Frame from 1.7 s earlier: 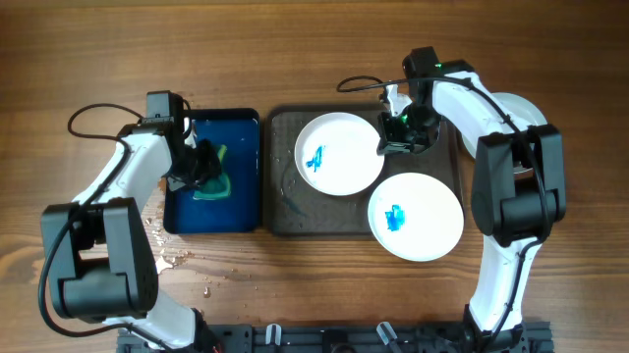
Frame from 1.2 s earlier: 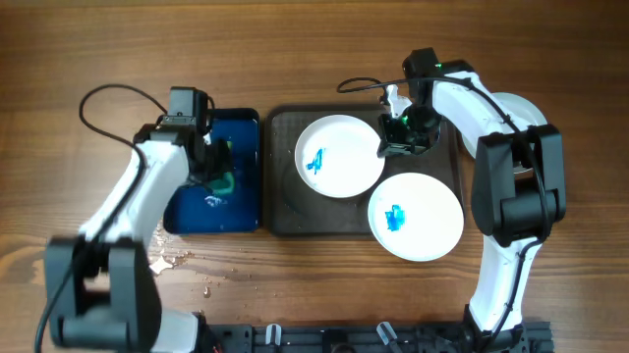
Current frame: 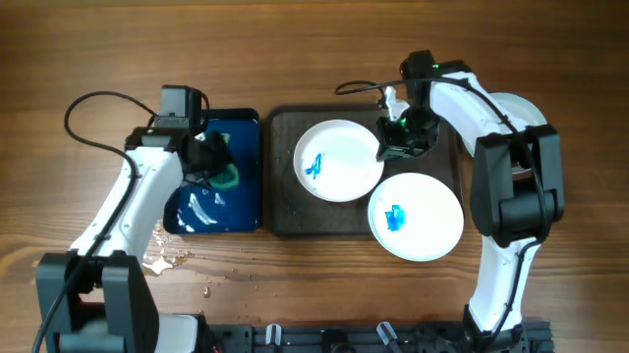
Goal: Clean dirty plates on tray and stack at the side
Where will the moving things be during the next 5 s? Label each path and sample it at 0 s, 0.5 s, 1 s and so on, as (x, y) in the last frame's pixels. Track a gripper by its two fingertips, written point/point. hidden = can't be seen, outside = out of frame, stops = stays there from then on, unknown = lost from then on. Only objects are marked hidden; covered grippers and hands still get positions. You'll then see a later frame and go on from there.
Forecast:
green sponge: (222, 163) (278, 166) (333, 169) (295, 165) (350, 176) (316, 145) (314, 178) (301, 181) (212, 163) (208, 174) (205, 172)
white plate: (338, 161) (333, 160) (328, 160) (313, 160) (333, 170) (325, 161) (328, 177) (326, 174) (324, 174) (327, 174) (341, 174)
robot's left gripper: (219, 163)/(219, 163) (317, 169)/(317, 169) (329, 170)/(329, 170) (269, 168)/(269, 168) (357, 182)/(357, 182) (300, 145)/(300, 145) (320, 186)/(320, 186) (319, 172)/(319, 172) (201, 156)/(201, 156) (192, 165)/(219, 153) (141, 156)/(160, 144)
robot's right gripper: (379, 159)/(379, 159) (373, 155)/(373, 155) (365, 157)/(366, 157) (351, 163)/(352, 163) (370, 159)/(371, 159) (364, 161)/(364, 161) (366, 166)/(366, 166) (366, 166)/(366, 166) (366, 166)/(366, 166) (365, 164)/(365, 164) (385, 147)/(386, 147)

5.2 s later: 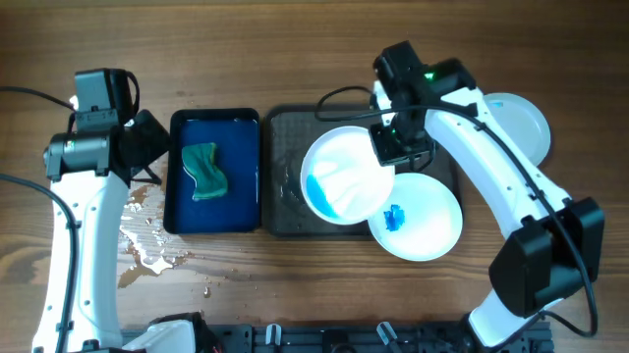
white plate: (347, 175) (265, 176) (219, 126) (205, 116) (209, 122) (318, 106) (491, 128) (500, 126) stops
robot's left gripper: (139, 152)/(158, 138) (123, 159)/(143, 142) (103, 168)/(120, 148) (100, 170)/(117, 149) (102, 169)/(117, 149) (138, 162)/(151, 149) (157, 158)/(171, 145) (157, 158)/(171, 145) (162, 157)/(177, 144) (166, 153)/(182, 141) (166, 153)/(182, 140)
robot's right gripper: (390, 158)/(391, 158) (302, 157)/(303, 157) (254, 101)/(254, 101) (214, 84)/(214, 83) (202, 89)/(202, 88) (383, 79)/(383, 79) (547, 153)/(547, 153) (533, 147)/(538, 153) (479, 121)/(512, 132) (414, 202)/(451, 224) (444, 208)/(486, 226)

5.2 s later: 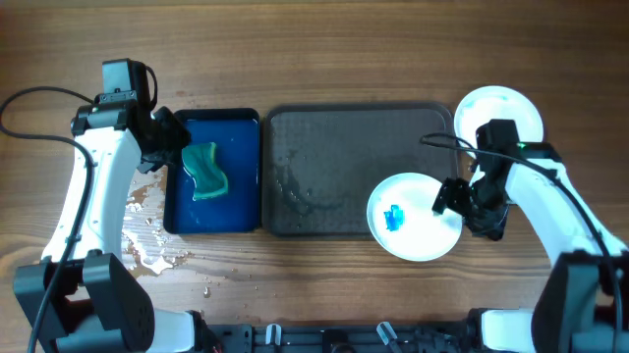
green sponge: (204, 171) (204, 171) (204, 171) (206, 171) (211, 171) (216, 171) hidden (189, 116) (211, 128) (276, 163) (308, 162)
white plate: (415, 217) (407, 200) (392, 186) (375, 182) (375, 182) (374, 183) (374, 185) (374, 187) (360, 182) (351, 176) (343, 187)
robot's left gripper: (166, 153)/(182, 140) (167, 154)/(182, 141) (170, 150)/(179, 143) (196, 168)/(223, 159) (202, 168)/(217, 165) (214, 171)/(214, 171) (207, 149)/(207, 149) (197, 122)/(197, 122) (209, 131)/(209, 131) (276, 152)/(276, 152) (309, 153)/(309, 153)
robot's right gripper: (437, 215)/(472, 233) (444, 216)/(454, 221) (436, 194)/(436, 194) (418, 191)/(418, 191) (417, 193)/(417, 193) (417, 194)/(417, 194) (417, 195)/(417, 195) (417, 199)/(417, 199) (406, 192)/(406, 192) (385, 189)/(385, 189) (390, 187)/(390, 187)

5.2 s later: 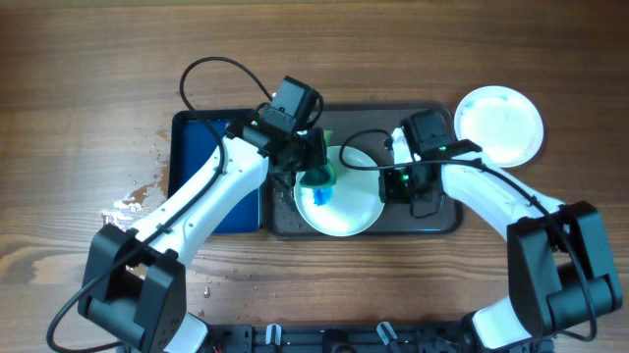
green sponge: (318, 162) (333, 177) (342, 186) (343, 190) (335, 198) (317, 191) (321, 184) (325, 178) (326, 174) stops
robot's left gripper: (315, 156)/(315, 156) (348, 185)/(348, 185) (313, 179)/(313, 179) (358, 194)/(358, 194) (340, 201)/(340, 201) (295, 174)/(295, 174) (319, 166)/(319, 166) (325, 169)/(325, 169) (328, 171)/(328, 171) (368, 192)/(368, 192) (302, 163)/(303, 163)
robot's right gripper: (382, 194)/(382, 194) (384, 196)/(384, 196) (381, 197)/(381, 197) (389, 198)/(389, 198) (382, 198)/(382, 198) (386, 200)/(386, 200) (383, 201)/(410, 205) (392, 182)/(408, 188) (392, 192)/(392, 192) (392, 193)/(392, 193) (380, 191)/(380, 191)

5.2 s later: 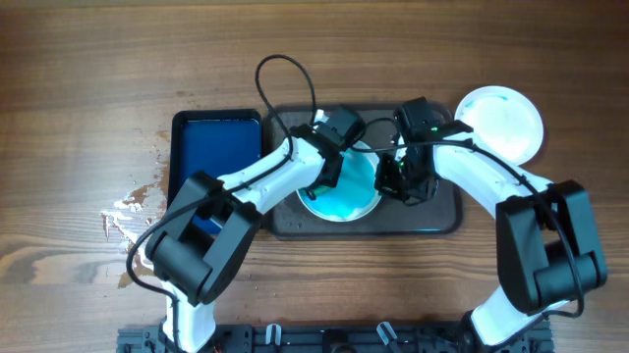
green sponge: (320, 173) (257, 160) (222, 154) (220, 158) (217, 162) (216, 163) (216, 163) hidden hidden hidden hidden
white plate: (339, 180) (343, 181) (344, 179) (345, 175) (346, 170) (312, 164) (252, 139) (210, 117) (195, 113) (204, 127) (213, 140)
robot's left gripper: (313, 170)/(313, 170) (280, 145)/(280, 145) (213, 159)/(214, 159) (194, 146)/(237, 131) (179, 137)/(227, 118) (145, 132)/(190, 105) (117, 142)/(159, 109) (89, 160)/(125, 121) (74, 173)/(102, 128) (75, 175)/(101, 129) (78, 177)/(104, 131)
robot's right gripper: (382, 194)/(382, 194) (385, 194)/(386, 194) (385, 194)/(386, 194) (385, 193)/(386, 193) (388, 163)/(389, 163) (362, 165)/(363, 164) (293, 123)/(293, 123) (248, 86)/(248, 85) (190, 83)/(190, 83) (192, 82)/(192, 82) (214, 124)/(214, 124)

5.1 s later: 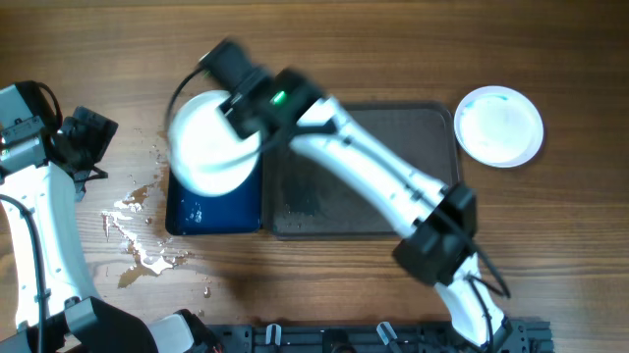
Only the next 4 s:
white plate: (214, 143) (394, 105) (500, 123) stops
robot's left gripper: (80, 176)/(106, 130) (145, 152)/(180, 115) (183, 141)/(222, 111) (183, 137)/(222, 109) (187, 116)/(237, 109) (138, 167)/(208, 171) (126, 200)/(196, 202) stops
robot's right gripper: (246, 108)/(246, 107) (440, 73)/(440, 73) (540, 147)/(540, 148) (518, 134)/(548, 154) (486, 70)/(529, 72) (502, 110)/(582, 103) (493, 115)/(568, 107) (495, 112)/(571, 105) (472, 131)/(541, 120)

